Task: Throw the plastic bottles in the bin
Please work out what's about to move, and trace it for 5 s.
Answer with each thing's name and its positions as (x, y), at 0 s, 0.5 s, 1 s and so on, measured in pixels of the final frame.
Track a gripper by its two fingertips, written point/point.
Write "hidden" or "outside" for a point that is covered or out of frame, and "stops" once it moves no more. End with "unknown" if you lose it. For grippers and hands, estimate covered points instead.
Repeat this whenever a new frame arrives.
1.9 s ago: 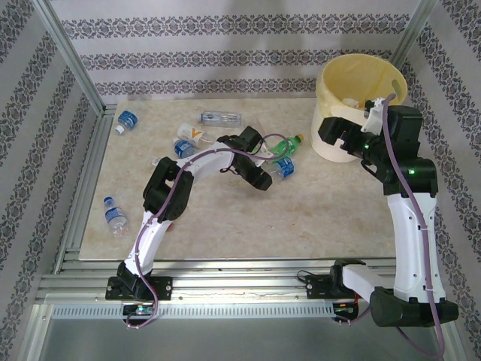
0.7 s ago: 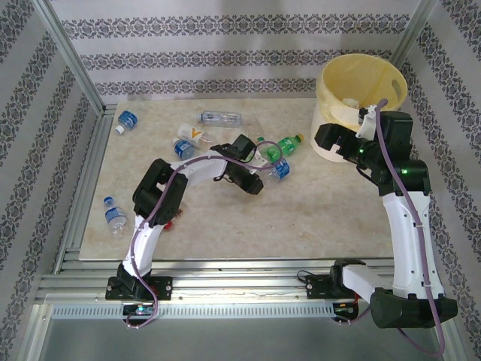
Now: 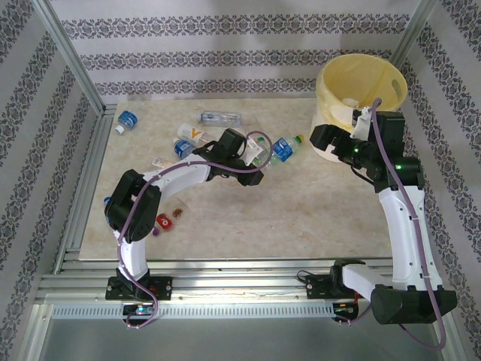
clear bottle with blue label: (280, 153) (281, 145) (286, 150) (289, 152) (293, 154) (297, 160) (305, 162) (336, 135) (372, 102) (415, 74) (435, 54)
robot's left gripper: (257, 174)/(261, 178) (261, 168)/(265, 171) (268, 171)/(271, 175) (272, 172)/(276, 176) (277, 174)/(280, 179) (277, 169)/(286, 182) (277, 165)/(289, 181) (276, 162)/(289, 179) (273, 160)/(287, 177) (270, 160)/(285, 177) (263, 158)/(280, 175)
robot's right gripper: (314, 135)/(336, 147) (302, 139)/(323, 151) (292, 141)/(311, 152) (289, 141)/(308, 152) (289, 140)/(301, 148) (290, 146)/(300, 153) (298, 147)/(311, 153) (318, 136)/(333, 141) (347, 106)/(366, 110) (385, 68)/(412, 69) (407, 43)/(438, 44)

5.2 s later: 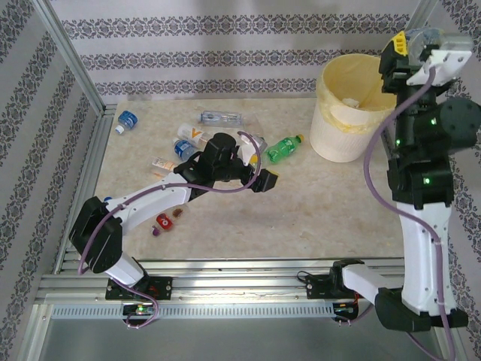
clear bottle with blue label: (434, 47) (368, 92) (356, 96) hidden hidden hidden hidden hidden hidden hidden hidden
green bottle with yellow cap: (285, 148) (285, 148) (285, 148) (285, 148) (285, 148) (285, 148) (283, 151) (281, 155) (277, 162) (278, 160) (286, 143)
robot's left gripper: (261, 159)/(278, 176) (251, 156)/(270, 172) (244, 152)/(265, 165) (241, 143)/(261, 159) (239, 143)/(259, 160) (234, 142)/(255, 160) (232, 140)/(253, 159) (235, 141)/(256, 160) (236, 142)/(256, 161) (236, 141)/(257, 159) (238, 139)/(258, 156)
robot's right gripper: (403, 34)/(433, 35) (369, 58)/(399, 64) (333, 77)/(359, 89) (296, 127)/(315, 145) (283, 139)/(298, 157) (279, 136)/(292, 152) (277, 143)/(290, 156) (275, 150)/(286, 157) (271, 165)/(282, 169) (271, 163)/(283, 166) (276, 153)/(288, 155)

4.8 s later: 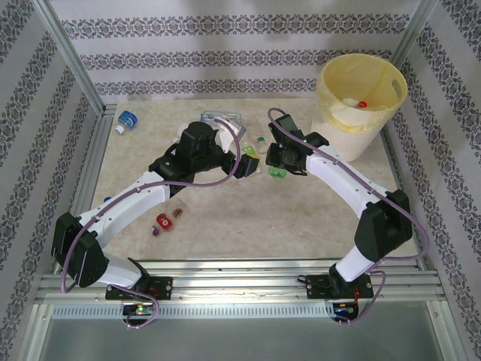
green bottle with yellow cap: (282, 155) (293, 126) (307, 98) (330, 72) (354, 47) (371, 29) (379, 21) (388, 14) (391, 26) (375, 64) (358, 97)
robot's right gripper: (273, 159)/(285, 162) (280, 136)/(293, 139) (301, 106)/(315, 109) (325, 78)/(341, 79) (345, 50)/(365, 50) (355, 35)/(377, 32) (362, 27)/(386, 24) (371, 22)/(396, 18) (387, 21)/(409, 21) (359, 71)/(388, 78) (315, 77)/(343, 82)

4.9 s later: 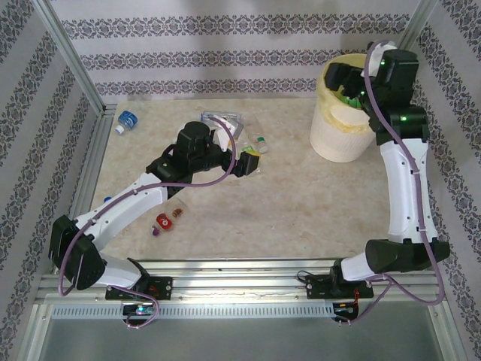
clear bottle with lime-green label: (249, 156) (249, 156) (249, 156) (249, 156) (249, 156) (249, 156) (249, 156) (249, 144) (248, 124) (252, 89) (287, 57)
robot's left gripper: (238, 139)/(258, 155) (233, 139)/(254, 156) (223, 141)/(245, 158) (219, 142)/(242, 158) (218, 143)/(241, 160) (217, 144)/(240, 160) (216, 145)/(239, 162) (215, 147)/(238, 163) (219, 147)/(242, 163) (224, 147)/(246, 163) (225, 143)/(247, 159)
robot's right gripper: (334, 69)/(362, 76) (275, 102)/(299, 104) (248, 137)/(271, 137) (240, 156)/(261, 153) (239, 161)/(259, 155) (239, 162)/(258, 156) (241, 161)/(255, 157) (244, 156)/(253, 153) (244, 132)/(254, 130) (250, 97)/(260, 94) (277, 68)/(290, 64)

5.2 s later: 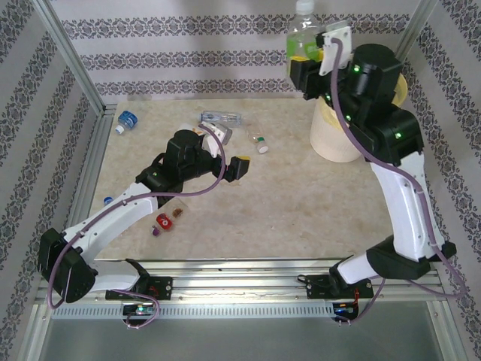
clear bottle with lime-green label: (304, 45) (346, 35) (350, 32) (355, 32) (359, 32) (364, 32) (357, 80) hidden hidden hidden hidden
robot's left gripper: (226, 143)/(248, 159) (227, 142)/(249, 158) (227, 142)/(249, 158) (227, 141)/(248, 157) (226, 141)/(248, 157) (226, 141)/(248, 157) (221, 144)/(244, 158) (207, 153)/(232, 162) (174, 189)/(202, 191) (153, 210)/(182, 207) (151, 221)/(179, 216)
robot's right gripper: (296, 59)/(310, 55) (335, 48)/(351, 44) (339, 45)/(356, 40) (337, 41)/(354, 35) (347, 33)/(364, 28) (355, 42)/(373, 41) (344, 69)/(373, 73) (321, 78)/(350, 81) (301, 93)/(329, 94) (295, 97)/(323, 98) (295, 100)/(322, 101)

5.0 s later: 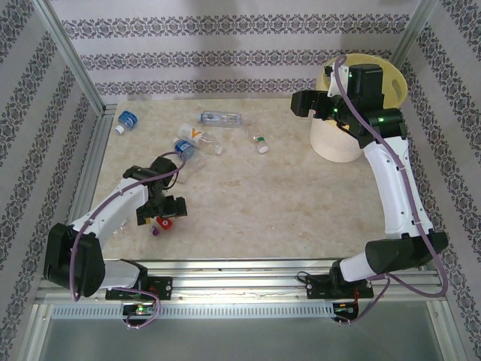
red-label bottle with purple cap: (169, 217) (176, 213) (184, 210) (188, 208) (189, 206) (190, 204) (192, 205) (194, 206) (196, 206) (202, 203) (205, 202)
robot's left gripper: (151, 221)/(179, 216) (158, 225)/(185, 220) (169, 221)/(193, 217) (172, 215)/(196, 210) (165, 219)/(187, 218) (171, 215)/(188, 215) (176, 216)/(193, 215) (174, 218)/(196, 217) (175, 221)/(193, 221) (185, 219)/(199, 221) (181, 217)/(199, 220)
robot's right gripper: (295, 100)/(322, 101) (295, 101)/(322, 102) (295, 102)/(322, 103) (295, 103)/(322, 105) (295, 103)/(322, 105) (294, 103)/(321, 105) (294, 103)/(321, 105) (294, 105)/(321, 106) (294, 107)/(321, 108) stops

